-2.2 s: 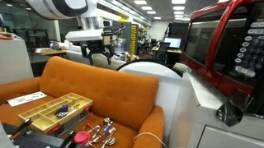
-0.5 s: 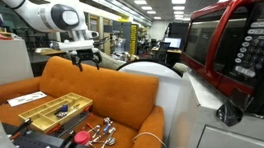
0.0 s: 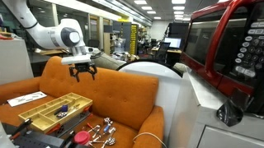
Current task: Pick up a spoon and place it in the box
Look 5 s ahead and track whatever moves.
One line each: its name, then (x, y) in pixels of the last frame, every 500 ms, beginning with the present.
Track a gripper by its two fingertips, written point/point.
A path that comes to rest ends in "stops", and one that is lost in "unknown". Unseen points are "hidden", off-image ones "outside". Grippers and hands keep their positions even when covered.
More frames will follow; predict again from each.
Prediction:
gripper: (94, 79)/(80, 81) (97, 83)/(84, 85) (96, 83)/(83, 85) (94, 96)/(81, 97) (92, 106)/(80, 106) (92, 105)/(80, 106) (93, 114)/(82, 114) (96, 120)/(85, 119) (97, 121)/(87, 120) (99, 124)/(89, 122) (101, 127)/(92, 124)

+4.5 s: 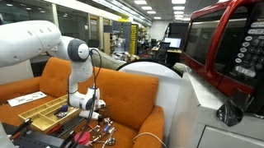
silver metal spoon: (102, 127) (102, 127) (102, 127) (102, 127) (102, 127) (102, 126) (102, 126) (101, 126) (96, 123) (90, 120) (83, 117)
gripper: (99, 124)/(89, 122) (101, 127)/(92, 124) (103, 129)/(95, 125) (103, 131)/(95, 127) (104, 130)/(96, 126) (103, 131)/(96, 128) (100, 131)/(98, 129) (100, 129)/(98, 128) (100, 130)/(99, 129) (94, 126)/(93, 125) (87, 111)/(86, 111)

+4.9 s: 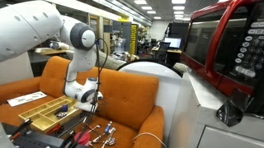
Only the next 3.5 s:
silver metal spoon: (85, 118) (77, 114) (68, 110) (64, 109) stops
gripper: (89, 116)/(88, 115) (80, 102)/(79, 102) (71, 102)/(69, 101) (70, 106)/(69, 105) (72, 108)/(68, 105) (83, 106)/(74, 102) (97, 111)/(88, 107) (104, 118)/(96, 113)

